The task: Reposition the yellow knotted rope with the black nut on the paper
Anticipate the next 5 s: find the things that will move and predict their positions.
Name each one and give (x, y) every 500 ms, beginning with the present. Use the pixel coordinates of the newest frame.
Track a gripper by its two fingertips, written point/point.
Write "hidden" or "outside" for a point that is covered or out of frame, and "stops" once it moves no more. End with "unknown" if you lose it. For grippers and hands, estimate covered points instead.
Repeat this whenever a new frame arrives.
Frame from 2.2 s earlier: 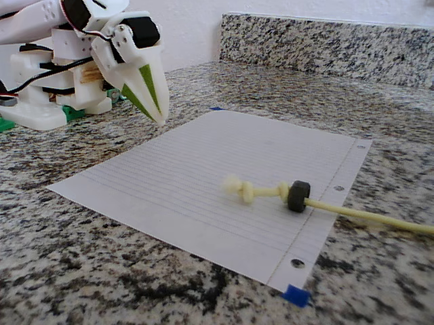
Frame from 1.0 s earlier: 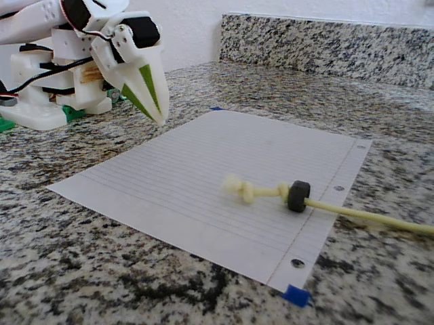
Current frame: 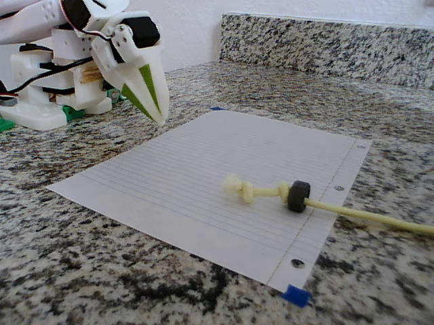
yellow knotted rope with black nut: (325, 205) (325, 205) (325, 205) (325, 205) (325, 205) (333, 204) (337, 204) (337, 205) (336, 206) (337, 205) (265, 162)
white gripper with green markings: (160, 125)/(164, 124) (180, 79)/(185, 75) (198, 54)/(205, 47) (212, 112)/(222, 105) (226, 171)/(239, 162) (235, 186)/(250, 179) (241, 197)/(257, 191) (243, 202)/(256, 195) (244, 206)/(255, 200) (251, 199)/(260, 195) outside

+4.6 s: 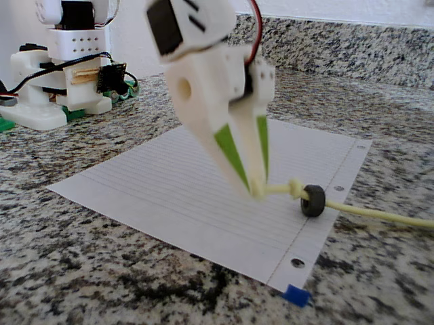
yellow knotted rope with black nut: (338, 205) (247, 151) (174, 111) (176, 126) (179, 142) (192, 150) (213, 153) (225, 155) stops
white gripper with green markings: (252, 196)/(262, 194) outside outside outside (216, 58)/(222, 53) (222, 60)/(230, 52) (232, 63)/(242, 49) (226, 72)/(242, 58) (197, 92)/(222, 81) (179, 119)/(211, 112) (182, 154)/(216, 149)

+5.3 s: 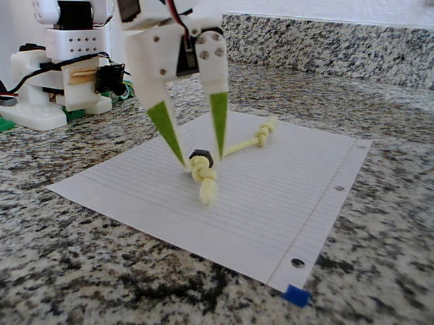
yellow knotted rope with black nut: (225, 155) (224, 153) (224, 152) (223, 151) (210, 142) (193, 130) (132, 109) (89, 97) (158, 122) (180, 129) (183, 134)
white gripper with green markings: (188, 171)/(220, 167) (186, 177)/(217, 172) (183, 181)/(214, 177) (180, 183)/(211, 178) (171, 138)/(200, 134) (160, 83)/(186, 79) outside outside (224, 35)/(212, 45) (230, 48)/(217, 57) (234, 54)/(222, 62)

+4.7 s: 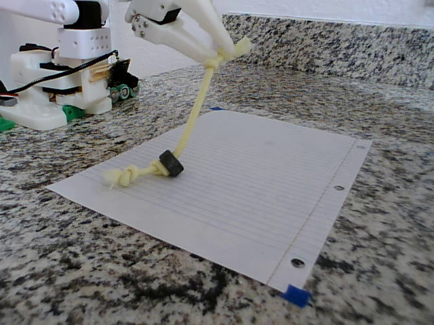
yellow knotted rope with black nut: (184, 130) (183, 136) (182, 142) (182, 145) (182, 145) (182, 145) (181, 145) stops
white gripper with green markings: (233, 54)/(219, 62) (235, 54)/(224, 61) (237, 54)/(229, 61) (194, 76)/(194, 78) (144, 111)/(151, 108) (127, 142)/(133, 141) (116, 168)/(122, 167) (129, 172)/(134, 171) (134, 153)/(139, 152) (154, 136)/(162, 134) (179, 133)/(188, 130)

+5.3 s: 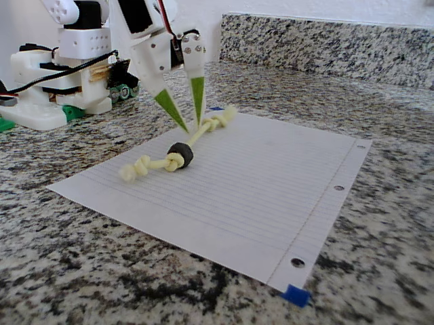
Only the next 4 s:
white gripper with green markings: (190, 135)/(199, 131) (196, 104)/(203, 101) (188, 93)/(193, 91) (159, 114)/(164, 112) (158, 119)/(162, 118) (156, 124)/(160, 123) (155, 128)/(159, 127) stops

